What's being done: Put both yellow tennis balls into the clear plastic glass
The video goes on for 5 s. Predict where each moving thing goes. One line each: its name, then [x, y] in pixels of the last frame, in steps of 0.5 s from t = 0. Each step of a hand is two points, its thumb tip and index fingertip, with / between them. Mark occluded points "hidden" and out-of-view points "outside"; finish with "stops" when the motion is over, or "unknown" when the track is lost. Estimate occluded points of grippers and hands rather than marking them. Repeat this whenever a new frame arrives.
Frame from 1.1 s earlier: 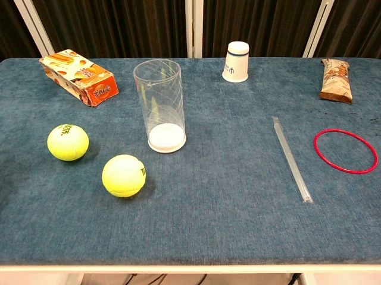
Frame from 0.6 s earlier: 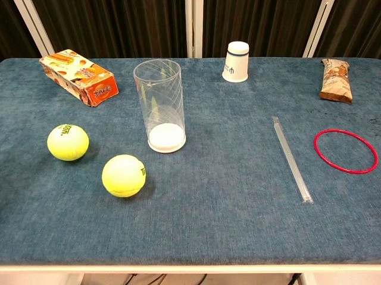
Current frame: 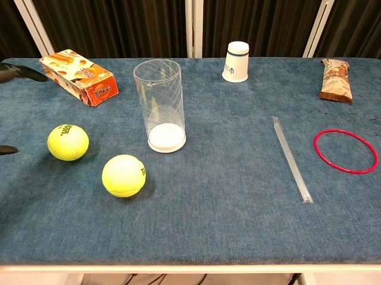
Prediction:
yellow tennis ball: [68, 142] [68, 142] [64, 135] [60, 89] [85, 24] [125, 38] [144, 48] [157, 112] [163, 128] stops
white and black robot hand: [17, 150]/[47, 80] [61, 163]/[89, 106] [65, 154]/[82, 121] [65, 111]/[77, 72] [92, 51]/[103, 4] [131, 62]/[141, 19] [149, 71]/[163, 32] [145, 72]/[138, 25] [83, 117]/[93, 56] [79, 171]/[107, 108] [123, 205]/[153, 148]

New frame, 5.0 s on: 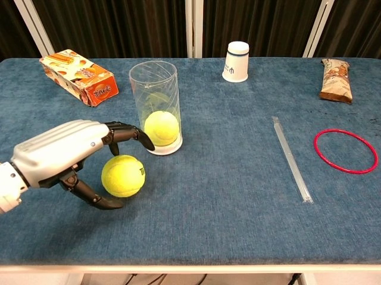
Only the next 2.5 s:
yellow tennis ball: [123, 176] [120, 178] [96, 95] [129, 18] [152, 53] [155, 101]
white and black robot hand: [123, 205]/[153, 148] [126, 202]/[142, 167] [109, 123]/[120, 78] [148, 48]/[152, 5] [167, 78]/[172, 38] [167, 71]/[149, 27]

